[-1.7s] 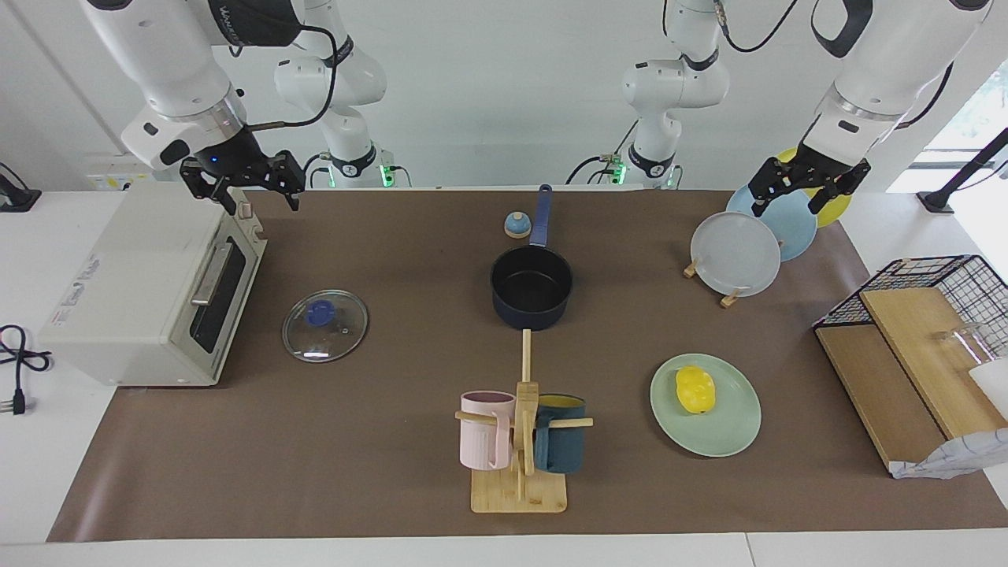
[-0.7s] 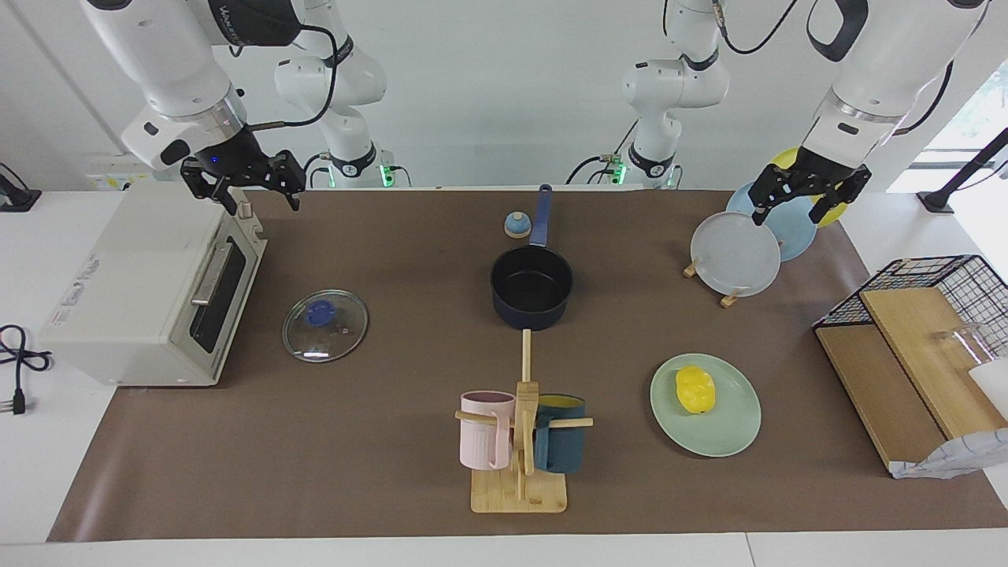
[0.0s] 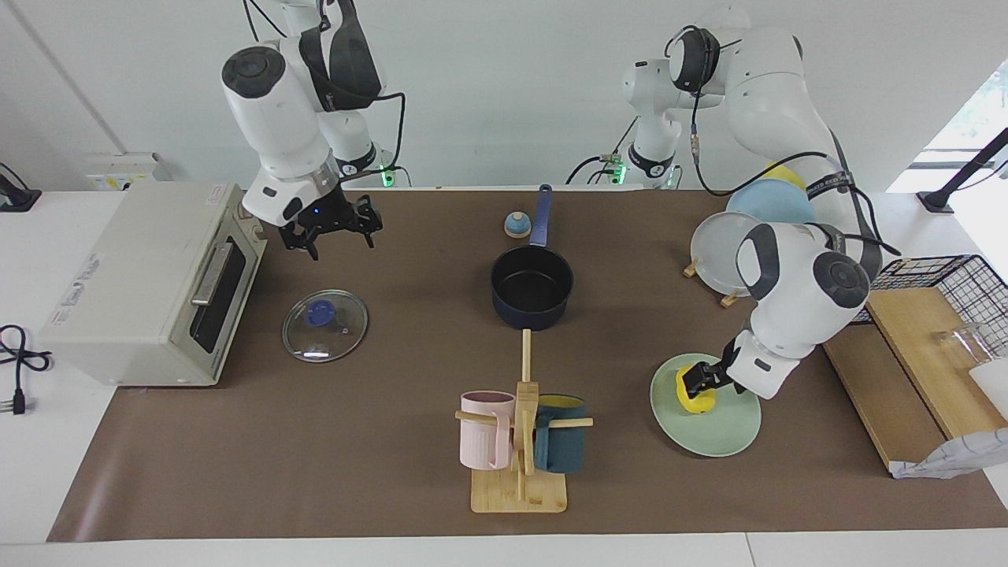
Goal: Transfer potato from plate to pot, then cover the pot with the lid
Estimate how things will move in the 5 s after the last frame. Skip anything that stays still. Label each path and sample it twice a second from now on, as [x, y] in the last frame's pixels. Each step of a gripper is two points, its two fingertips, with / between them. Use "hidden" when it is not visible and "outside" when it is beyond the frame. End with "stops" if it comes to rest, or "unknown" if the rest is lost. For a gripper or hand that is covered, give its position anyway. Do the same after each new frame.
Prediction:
yellow potato: [695, 389] [695, 389] [695, 393] [694, 394] [642, 338] [591, 281] [553, 260] [535, 266] [529, 274] stops
glass lid with blue knob: [324, 324] [324, 324] [324, 324] [324, 324] [324, 324] [324, 324] [324, 324] [324, 324] [329, 321] [342, 314] [362, 306]
robot's left gripper: [693, 394]/[737, 389] [680, 398]/[724, 394] [675, 397]/[717, 392] [679, 394]/[709, 391] [698, 358]/[730, 354] [587, 267]/[619, 264] [528, 259]/[558, 258] [515, 268]/[544, 268] [512, 277]/[541, 278] stops
robot's right gripper: [318, 256]/[368, 245] [332, 308]/[378, 295] [310, 319]/[355, 304] [301, 320]/[346, 307] [296, 319]/[340, 307] [300, 318]/[340, 307] [300, 320]/[339, 309] [306, 320]/[336, 312] [309, 318]/[339, 309] [320, 308]/[352, 297] [344, 299]/[375, 287]

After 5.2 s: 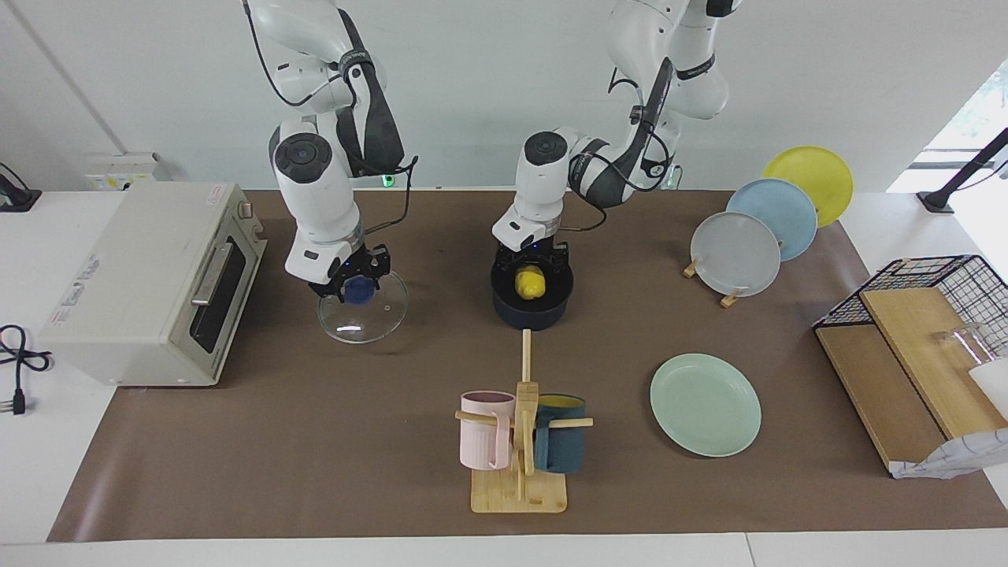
glass lid with blue knob: [362, 306] [364, 304] [385, 299] [517, 262] [537, 267] [534, 271] stops
robot's left gripper: [508, 277]/[547, 279] [536, 268]/[581, 267] [645, 231]/[695, 228] [740, 233]/[790, 230] [753, 210]/[804, 206] [752, 211]/[803, 206] [747, 219]/[796, 216] stops
robot's right gripper: [343, 299]/[374, 288] [345, 298]/[376, 287] [405, 279]/[436, 271] [509, 247]/[540, 242] [523, 258]/[552, 253] [519, 261]/[548, 257] [518, 262]/[547, 258] [518, 263]/[547, 259] stops

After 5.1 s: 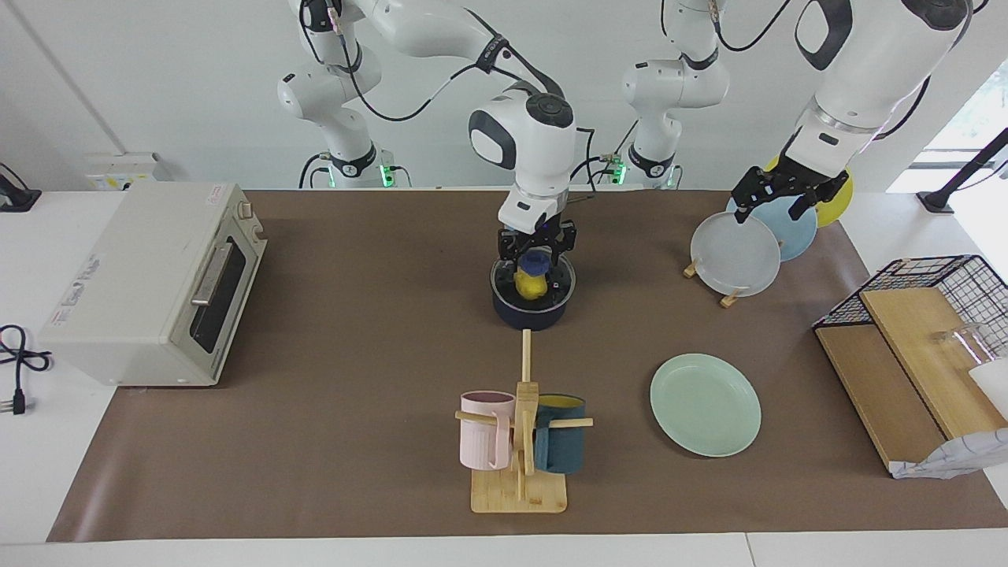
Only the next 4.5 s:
robot's right gripper: [515, 270]/[553, 265] [510, 263]/[554, 258] [444, 237]/[496, 236] [296, 196]/[356, 196] [261, 197]/[321, 197] [237, 201]/[297, 202] [235, 202]/[295, 202] stops

